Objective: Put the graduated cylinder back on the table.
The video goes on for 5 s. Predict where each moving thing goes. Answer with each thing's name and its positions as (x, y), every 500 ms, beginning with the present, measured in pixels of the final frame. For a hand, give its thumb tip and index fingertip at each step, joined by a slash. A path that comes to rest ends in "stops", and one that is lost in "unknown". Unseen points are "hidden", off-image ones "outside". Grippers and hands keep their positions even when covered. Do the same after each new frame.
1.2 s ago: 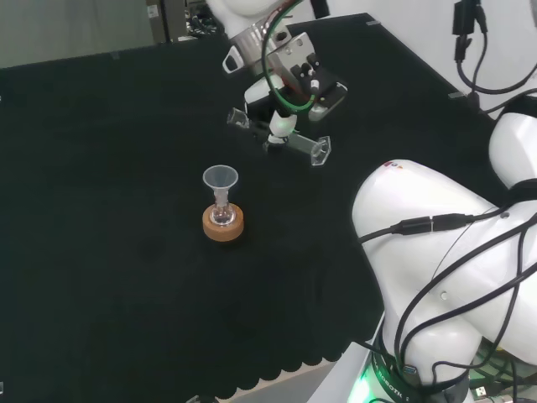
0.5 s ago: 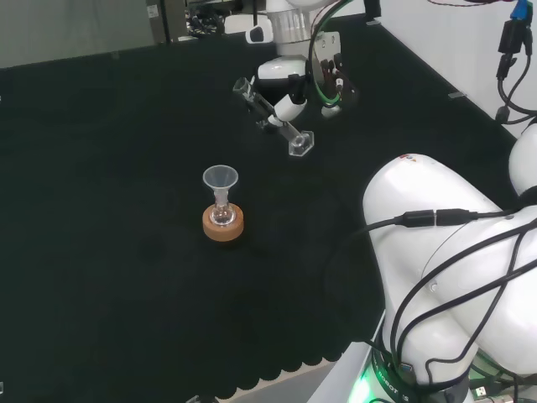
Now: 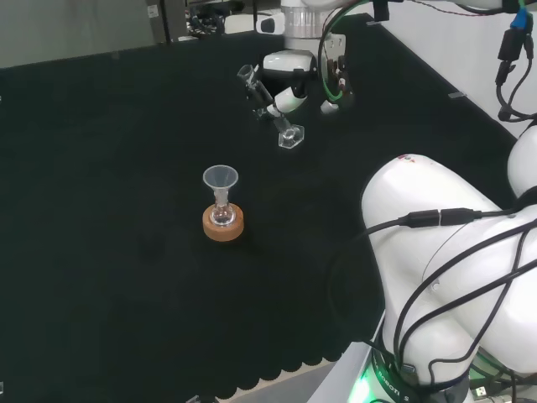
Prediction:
robot hand: (258, 113)/(250, 91) (257, 108)/(252, 87) (255, 108)/(253, 87) (255, 110)/(254, 91) (256, 113)/(255, 95) (258, 116)/(255, 99) (260, 117)/(255, 101) (263, 118)/(254, 104) (267, 111)/(257, 92) (272, 97)/(263, 72) (280, 78)/(271, 47)

